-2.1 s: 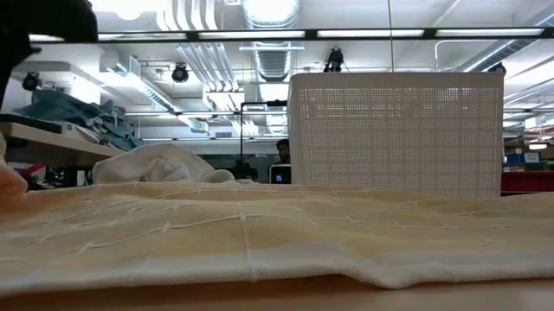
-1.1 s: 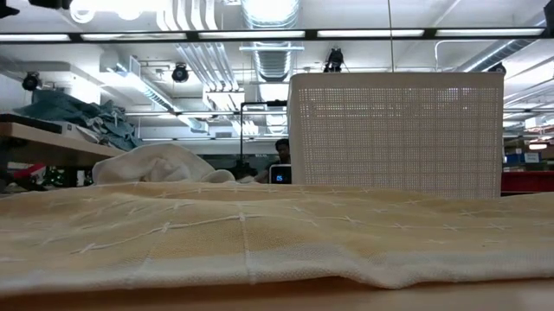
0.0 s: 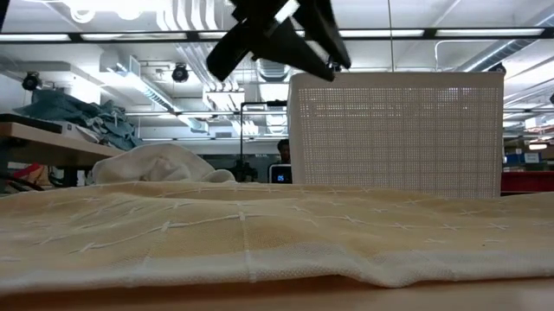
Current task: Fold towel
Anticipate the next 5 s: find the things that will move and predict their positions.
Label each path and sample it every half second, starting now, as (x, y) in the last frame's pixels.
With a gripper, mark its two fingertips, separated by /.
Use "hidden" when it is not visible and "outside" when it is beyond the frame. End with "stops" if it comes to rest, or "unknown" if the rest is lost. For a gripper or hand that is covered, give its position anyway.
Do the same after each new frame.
orange checked towel: (277, 233) (277, 228) (277, 228) (277, 228) (277, 228) (278, 227) (282, 225) (287, 223) (319, 206) (319, 194) (267, 191)
robot's left gripper: (331, 77)/(343, 69) (329, 83)/(340, 75) (287, 174)/(298, 169) (283, 186)/(294, 181) (278, 192)/(288, 188) (279, 192)/(289, 188) (278, 192)/(288, 188) (241, 169)/(250, 165) (179, 97)/(186, 85) outside outside
robot's right gripper: outside outside outside outside outside outside outside outside (516, 12)/(516, 12) outside outside

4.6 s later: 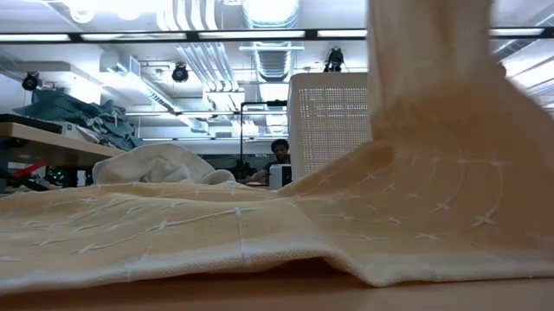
orange checked towel: (319, 192) (254, 191) (175, 182) (128, 181) (119, 186) (114, 188) (115, 195) (116, 199) (117, 203) (119, 209) (130, 226)

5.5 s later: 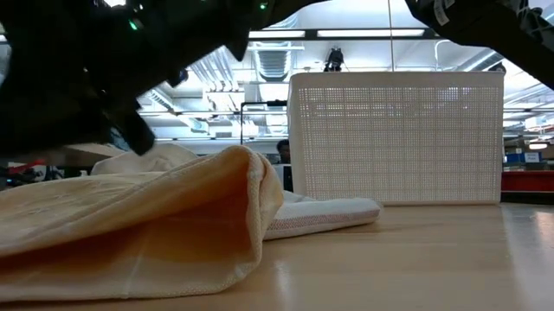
orange checked towel: (130, 228) (130, 228) (130, 228) (130, 228) (130, 228) (130, 228) (130, 228) (130, 228) (130, 228) (113, 232) (113, 232)
white towel with red stripes: (268, 213) (268, 213) (268, 213) (268, 213) (268, 213) (268, 213) (268, 213) (268, 213) (268, 213) (246, 215) (246, 215)
robot's left gripper: outside outside outside (39, 7)/outside (21, 143)/(19, 138) outside outside outside outside outside outside
robot's right gripper: outside/(2, 153) (108, 155)/(110, 157) (231, 153)/(231, 153) (305, 24)/(305, 24) (358, 61)/(358, 62) (356, 67)/(356, 67) (351, 68)/(351, 68) (348, 72)/(348, 73) (348, 73)/(348, 73) (346, 78)/(346, 78) (267, 78)/(267, 78)

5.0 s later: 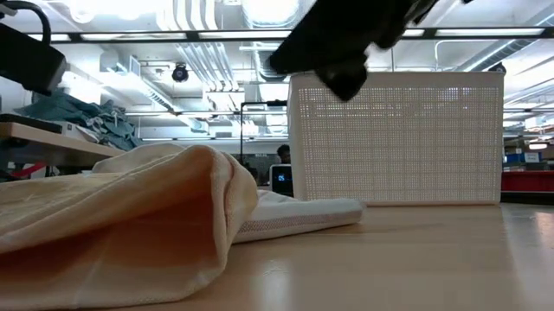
orange checked towel: (113, 232) (123, 230) (167, 227) (176, 229) (175, 229) (173, 230) (181, 230) (187, 233) (189, 233) (190, 234) (196, 237)
robot's left gripper: outside outside (9, 204)/(0, 207) outside outside outside outside outside outside outside outside
robot's right gripper: (267, 78)/(267, 78) (206, 223)/(206, 223) (284, 239)/(284, 239) (284, 229)/(284, 229) (281, 227)/(281, 227) (279, 225)/(279, 225) (305, 211)/(305, 211) (318, 143)/(318, 143) (360, 129)/(360, 129) (381, 137)/(381, 137) (376, 122)/(376, 122)

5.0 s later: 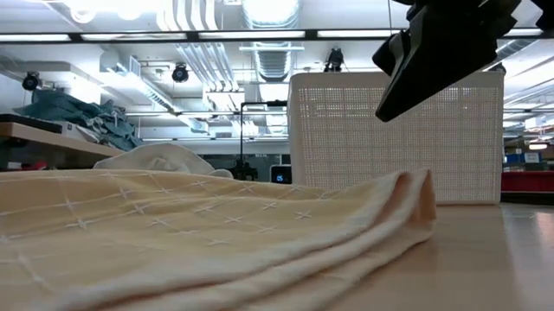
orange checked towel: (196, 237) (195, 230) (190, 207) (190, 207) (199, 202) (192, 185) (203, 147) (221, 115) (237, 106) (242, 97) (254, 99)
robot's left gripper: outside outside (29, 308)/outside (69, 278)/(69, 278) (111, 236)/(110, 236) (125, 217)/(124, 218) (100, 24)/(99, 22) outside outside outside outside
robot's right gripper: (376, 122)/(376, 122) (374, 83)/(374, 83) (313, 98)/(312, 98) (282, 72)/(242, 78) (275, 169)/(237, 158) (171, 183)/(160, 172) (200, 148)/(199, 148) (301, 29)/(301, 29) (327, 15)/(327, 15) outside outside

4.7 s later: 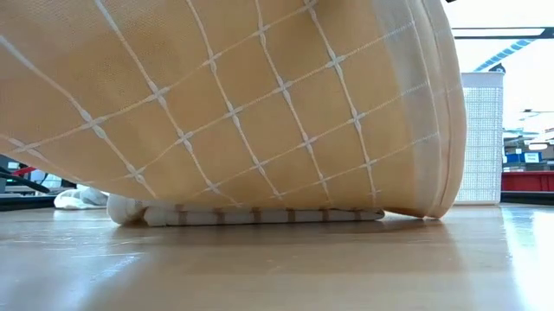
orange checked towel: (242, 97) (262, 101) (283, 105) (299, 114) (377, 125) (370, 144) (361, 162) (350, 177) (345, 185) (344, 189) (342, 194)
white towel with red stripes: (246, 209) (245, 208) (243, 208) (242, 207) (234, 205) (226, 204) stops
robot's left gripper: outside outside outside (148, 98)/(148, 97) (231, 114)/(231, 114) (274, 114)/(274, 114) (254, 143)/(254, 143) (252, 167)/(255, 168) (247, 141)/(252, 140) (241, 151)/(245, 151) (303, 131)/(309, 128)
robot's right gripper: outside outside (457, 58)/(457, 58) outside (542, 145)/(542, 145) (456, 128)/(456, 128) (411, 143)/(411, 143) (393, 150)/(391, 150) (384, 168)/(383, 165) (391, 144)/(392, 144) (401, 112)/(399, 118)

